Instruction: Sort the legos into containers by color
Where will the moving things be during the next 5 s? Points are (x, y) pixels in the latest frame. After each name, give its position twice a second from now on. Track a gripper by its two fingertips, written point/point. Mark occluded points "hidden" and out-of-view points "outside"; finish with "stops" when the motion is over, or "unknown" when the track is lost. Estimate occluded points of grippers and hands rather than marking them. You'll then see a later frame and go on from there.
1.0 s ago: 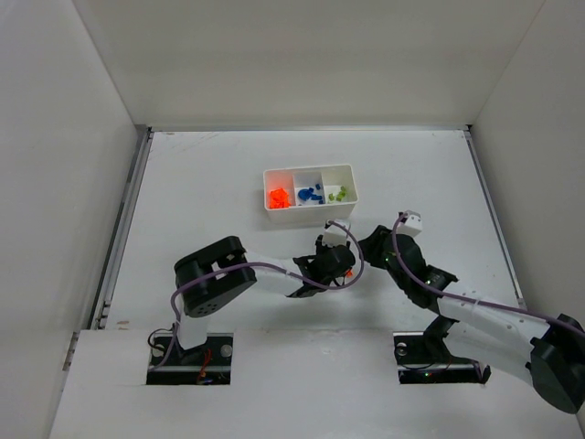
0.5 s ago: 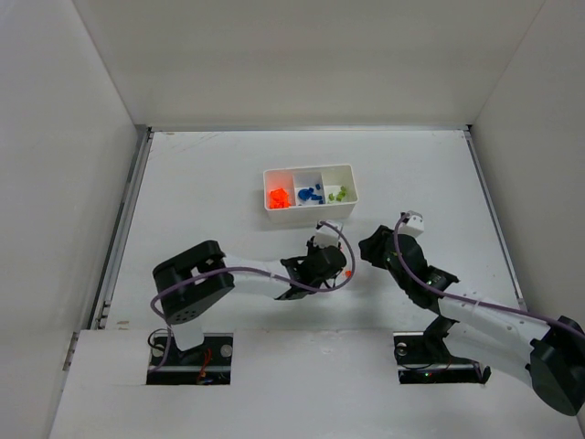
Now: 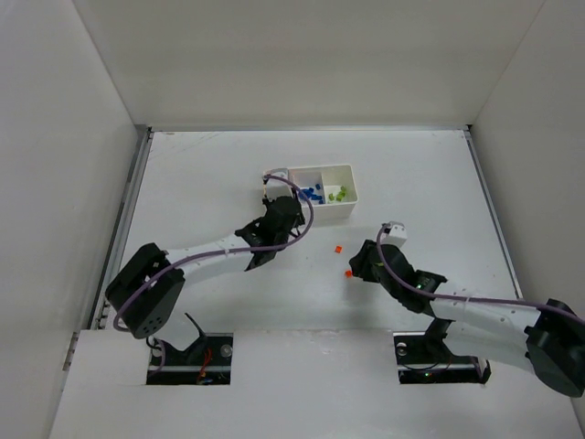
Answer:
small orange lego: (348, 273) hidden hidden hidden hidden hidden (284, 198) stops
robot's left gripper: (291, 204)/(299, 204) (276, 194)/(291, 191) (275, 195)/(291, 193) (266, 223)/(281, 222) (268, 244)/(282, 243) (294, 258)/(308, 260) (324, 258)/(338, 262) (332, 252)/(343, 255) (334, 246)/(342, 249) (333, 249)/(338, 250) (317, 219)/(323, 220)
robot's right gripper: (350, 261)/(361, 262) (344, 275)/(357, 275) (346, 270)/(350, 270) (323, 233)/(327, 233) (282, 189)/(285, 189) (292, 190)/(303, 190) (347, 210)/(358, 212) (358, 220)/(368, 223) (358, 219)/(368, 222) (365, 216)/(375, 219) (369, 218)/(379, 221)

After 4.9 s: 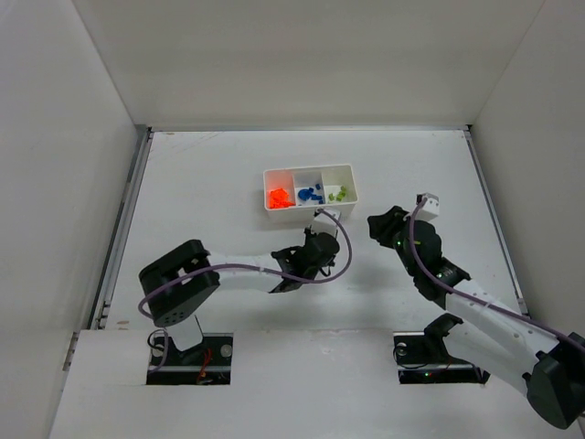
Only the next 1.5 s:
robot's left gripper: (327, 241)/(332, 243) (285, 187)/(290, 186) (272, 185)/(296, 182) (224, 214)/(255, 200)
robot's right gripper: (370, 217)/(379, 220) (368, 220)/(378, 223) (368, 220)/(378, 223) (373, 219)/(397, 228)

